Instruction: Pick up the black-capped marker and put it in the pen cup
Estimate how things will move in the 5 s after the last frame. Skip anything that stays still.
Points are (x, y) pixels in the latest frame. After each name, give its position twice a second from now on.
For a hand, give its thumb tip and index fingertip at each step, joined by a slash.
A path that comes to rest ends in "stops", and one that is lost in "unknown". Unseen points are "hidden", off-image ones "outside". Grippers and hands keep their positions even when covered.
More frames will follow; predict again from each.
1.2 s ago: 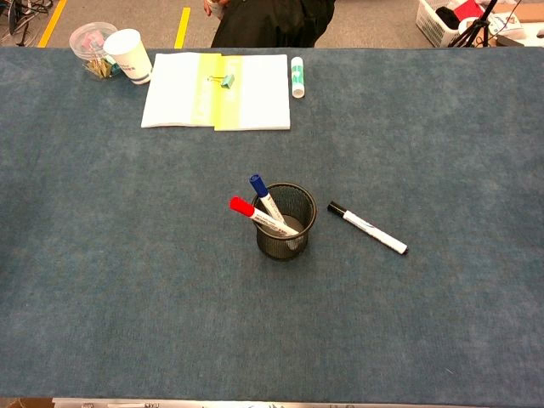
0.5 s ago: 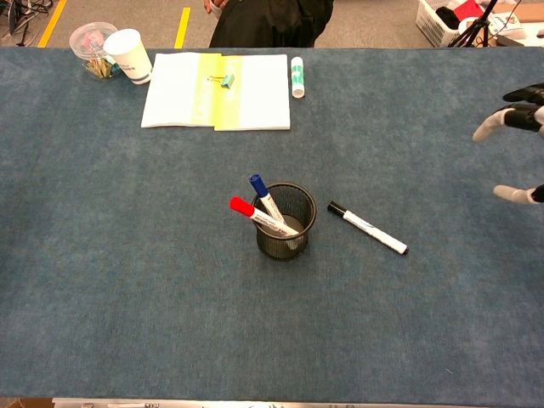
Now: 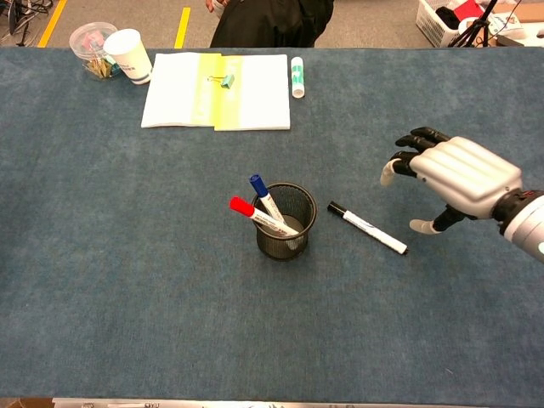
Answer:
black-capped marker: (368, 228) (368, 228) (371, 229) (375, 228) (379, 222) (381, 220) (378, 221) (376, 225) (375, 226) (374, 224) (373, 215)
white five-fingered robot hand: (411, 224)/(384, 183) (385, 239)/(357, 203) (378, 242)/(351, 206) (384, 238)/(360, 205) (387, 227)/(365, 203) (383, 223)/(361, 198) (368, 231)/(345, 207) (361, 234)/(343, 216) (355, 230)/(342, 219) (352, 229)/(341, 221) (355, 225)/(344, 217)

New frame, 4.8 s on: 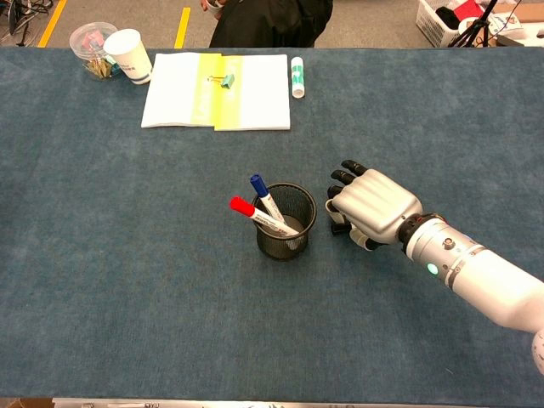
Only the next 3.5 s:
black-capped marker: (374, 223) (372, 202) (322, 179) (272, 191) (274, 204) (278, 213) stops
white five-fingered robot hand: (353, 231)/(342, 222) (358, 216)/(348, 210) (313, 190)/(300, 178) (273, 191)/(256, 182) (269, 197)/(251, 174) (295, 201)/(266, 137) (416, 161)/(394, 99) (480, 147)/(466, 86)

